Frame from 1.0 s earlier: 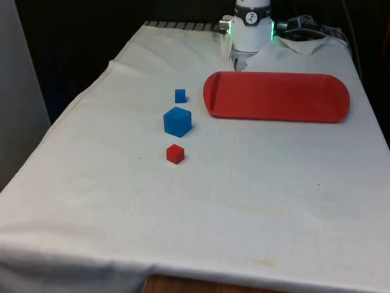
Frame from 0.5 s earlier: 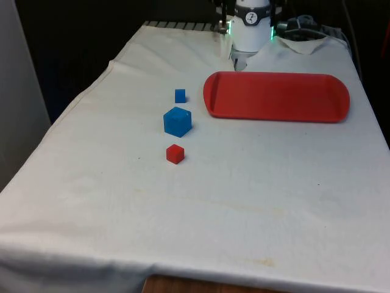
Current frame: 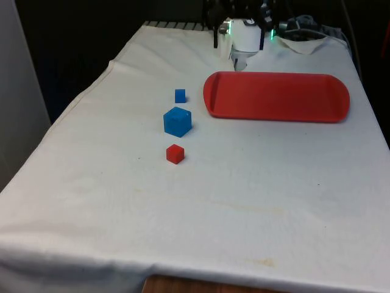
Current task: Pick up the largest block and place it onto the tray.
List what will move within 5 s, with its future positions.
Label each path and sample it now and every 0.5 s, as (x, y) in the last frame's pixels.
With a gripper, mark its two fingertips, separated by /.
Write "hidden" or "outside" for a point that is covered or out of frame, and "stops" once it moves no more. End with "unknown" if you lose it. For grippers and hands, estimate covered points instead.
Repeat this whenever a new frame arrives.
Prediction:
large blue block: (177, 122) (177, 122) (177, 122) (177, 122) (177, 122) (177, 122) (177, 122) (177, 122) (174, 122) (177, 111) (183, 94)
black two-finger gripper: (216, 48)/(261, 49) (209, 67)/(252, 71) (202, 84)/(244, 90) (198, 95)/(238, 102) (190, 100)/(229, 109) (177, 106)/(215, 115) (162, 113)/(199, 123) (156, 117)/(191, 127) (160, 120)/(186, 128) (166, 111)/(188, 117) (171, 93)/(195, 99)

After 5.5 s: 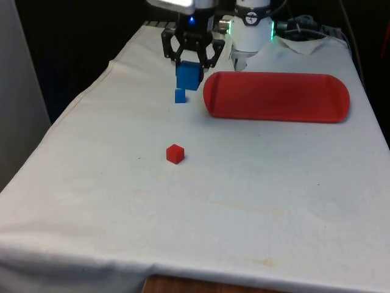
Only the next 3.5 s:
large blue block: (189, 76) (207, 68) (224, 60) (241, 58) (253, 64) (262, 76) (268, 86) (268, 89)
black two-finger gripper: (177, 75)/(201, 81) (195, 67)/(218, 73) (213, 60)/(236, 65) (229, 59)/(252, 64) (241, 65)/(264, 69) (251, 77)/(273, 80) (257, 85)/(281, 88) (252, 81)/(285, 85)

